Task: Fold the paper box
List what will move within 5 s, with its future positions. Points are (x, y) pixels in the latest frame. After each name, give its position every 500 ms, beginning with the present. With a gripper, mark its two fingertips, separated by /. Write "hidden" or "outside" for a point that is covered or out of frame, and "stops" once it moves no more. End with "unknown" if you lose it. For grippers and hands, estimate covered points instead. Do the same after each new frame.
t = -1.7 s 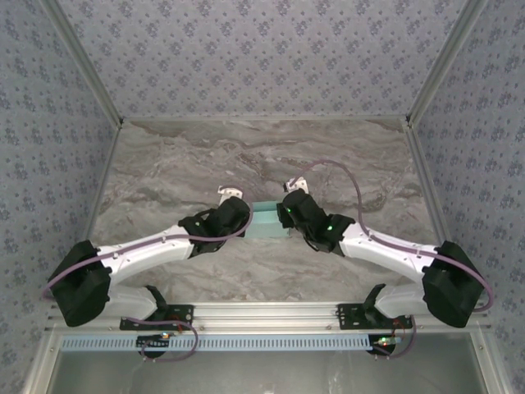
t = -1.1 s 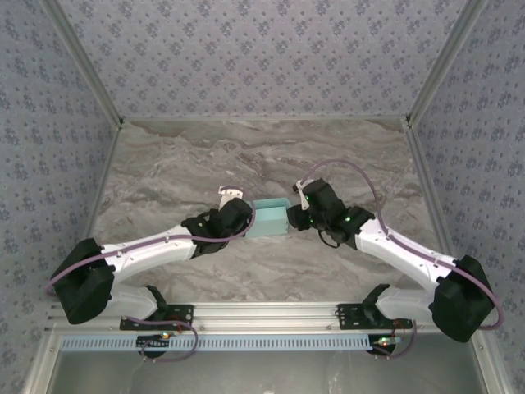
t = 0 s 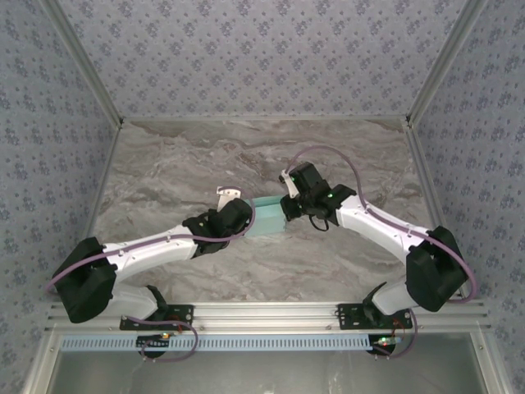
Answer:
mint green paper box: (265, 216) (263, 216) (262, 215) (261, 215) (259, 212) (256, 208) (253, 203) (259, 201) (264, 201) (268, 201) (272, 199)
robot's left gripper: (233, 211)/(233, 211) (231, 210)/(231, 210) (230, 210)/(230, 210) (229, 210)/(229, 210) (229, 210)/(229, 210) (228, 208)/(228, 208) (222, 207)/(222, 207) (226, 203)/(226, 203) (236, 197)/(236, 197) (240, 191)/(240, 191) (243, 189)/(243, 189)
robot's right gripper: (284, 205)/(286, 205) (283, 207)/(284, 206) (281, 205)/(282, 205) (279, 206)/(280, 205) (279, 206)/(280, 205) (280, 211)/(282, 210) (281, 211)/(291, 209) (288, 215)/(304, 194) (284, 210)/(288, 182) (285, 206)/(285, 192) (289, 210)/(293, 188)

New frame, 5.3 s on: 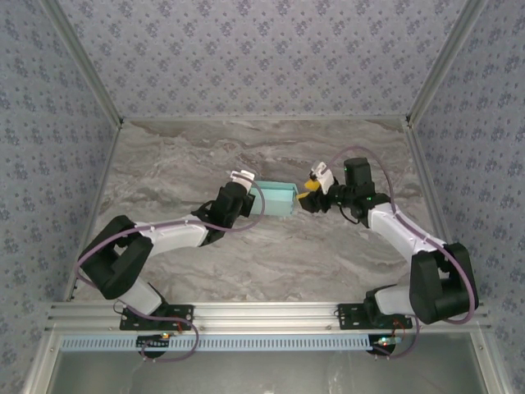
robot's right gripper: (296, 197)/(305, 186) (293, 194)/(302, 190) (291, 188)/(299, 185) (292, 190)/(296, 188) (290, 188)/(294, 187) (289, 186)/(291, 186) (287, 187)/(289, 187) (284, 186)/(287, 186) (283, 188)/(287, 188) (281, 193)/(288, 192) (282, 193)/(298, 191)

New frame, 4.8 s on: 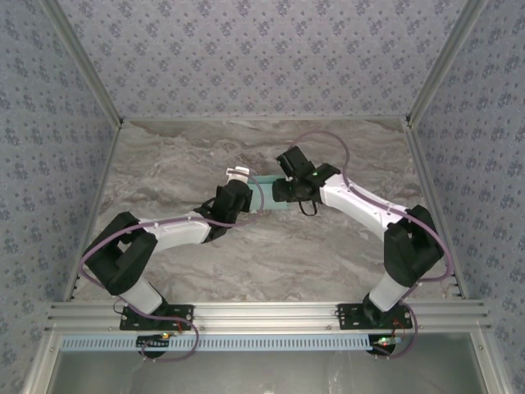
robot's left gripper: (239, 186)/(239, 186) (240, 186)/(240, 186) (241, 186)/(241, 186) (243, 185)/(243, 185) (236, 186)/(245, 189) (215, 183)/(234, 185) (231, 177)/(245, 176) (239, 178)/(249, 184) (240, 179)/(251, 187) (247, 181)/(254, 188) (252, 175)/(254, 177)
robot's right gripper: (279, 193)/(293, 192) (290, 207)/(308, 191) (282, 196)/(286, 167) (284, 204)/(283, 184) (286, 201)/(285, 186) (287, 200)/(287, 185) (288, 198)/(287, 184) (291, 205)/(291, 192) stops

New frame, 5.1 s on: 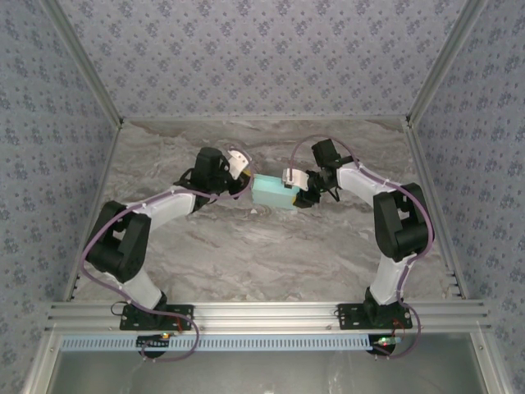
robot's left gripper: (252, 176)/(253, 177) (255, 176)/(255, 176) (256, 174)/(256, 174) (257, 174)/(257, 174) (258, 173)/(258, 173) (257, 176)/(259, 176) (248, 189)/(258, 193) (240, 159)/(252, 162) (245, 171)/(257, 171) (241, 175)/(254, 176) (241, 173)/(254, 176)
robot's right gripper: (293, 202)/(294, 191) (294, 201)/(295, 190) (294, 200)/(295, 190) (294, 200)/(296, 190) (294, 200)/(296, 190) (294, 200)/(296, 190) (290, 199)/(291, 188) (290, 199)/(291, 188) (290, 198)/(291, 187) (289, 201)/(290, 188) (290, 185)/(294, 167)

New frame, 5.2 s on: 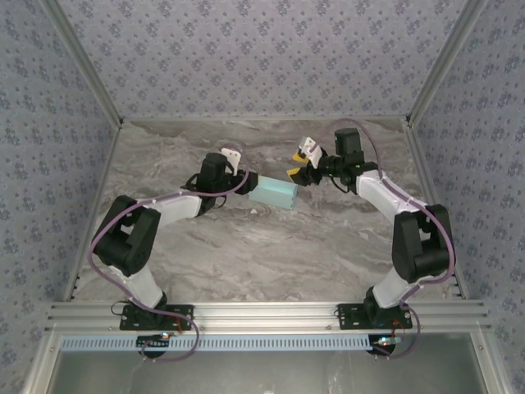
robot's left gripper: (242, 173)/(255, 176) (242, 174)/(255, 177) (242, 174)/(256, 177) (242, 174)/(256, 177) (243, 175)/(256, 178) (241, 180)/(253, 180) (242, 185)/(252, 187) (239, 206)/(249, 210) (222, 177)/(244, 186) (168, 191)/(197, 195) (152, 192)/(179, 191)
robot's right gripper: (287, 172)/(293, 159) (288, 185)/(291, 171) (284, 191)/(285, 176) (282, 169)/(285, 153) (287, 185)/(289, 171) (289, 185)/(292, 171) (290, 185)/(292, 172) (294, 186)/(297, 174) (296, 171)/(316, 148) (340, 192)/(372, 187) (353, 194)/(382, 196)

